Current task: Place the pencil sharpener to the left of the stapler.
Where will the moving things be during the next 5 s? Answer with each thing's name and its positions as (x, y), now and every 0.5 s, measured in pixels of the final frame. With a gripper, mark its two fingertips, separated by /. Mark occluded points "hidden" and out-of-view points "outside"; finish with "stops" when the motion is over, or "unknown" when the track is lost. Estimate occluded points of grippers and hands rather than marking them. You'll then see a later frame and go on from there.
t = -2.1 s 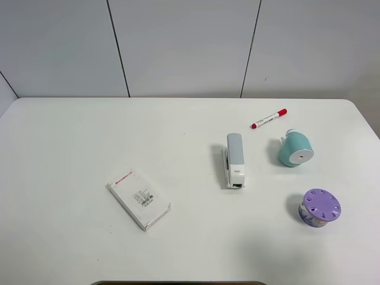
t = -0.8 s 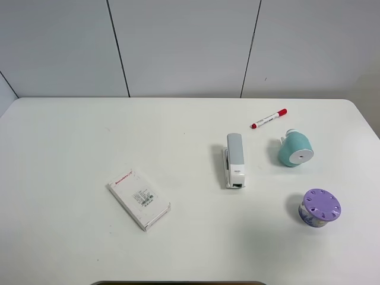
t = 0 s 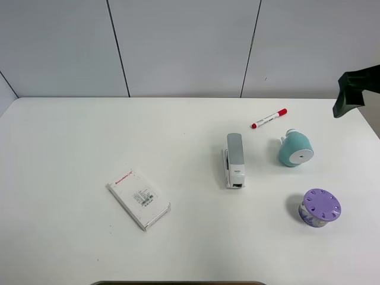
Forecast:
teal pencil sharpener: (296, 148) (296, 148) (296, 148) (296, 148) (296, 148) (296, 148) (293, 149) (293, 149) (293, 149) (282, 138) (256, 113)
black robot gripper: (336, 117)/(379, 119) (301, 121)/(347, 123) (286, 142)/(327, 142) (281, 148)/(320, 147) (276, 153)/(314, 152) (273, 157)/(310, 154) (277, 157)/(308, 154) (277, 157)/(308, 154) (277, 157)/(308, 154) (266, 147)/(297, 142) (239, 123)/(272, 115)

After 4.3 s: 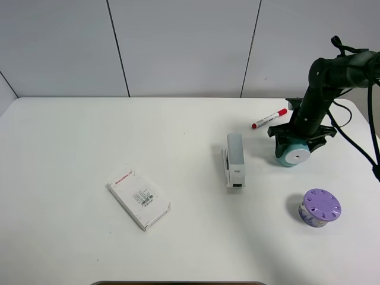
teal pencil sharpener: (293, 149) (267, 124) (242, 99) (216, 87) (190, 130) (177, 158) (180, 160) (182, 162) (184, 164) stops
black robot gripper: (277, 157)/(308, 154) (251, 133)/(283, 127) (224, 109)/(258, 100) (198, 99)/(233, 87) (176, 143)/(205, 129) (165, 173)/(191, 156) (168, 178)/(194, 160) (170, 181)/(198, 164) (172, 185)/(201, 167) (164, 167)/(194, 151) (154, 129)/(189, 115)

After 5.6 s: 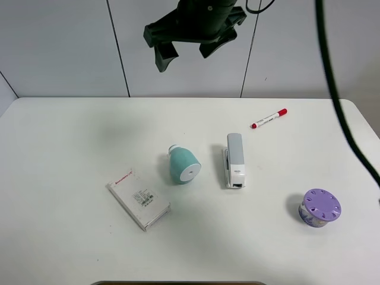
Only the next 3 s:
black robot gripper: (161, 72)/(205, 58) (222, 101)/(279, 86) (282, 130)/(353, 115) outside outside outside outside

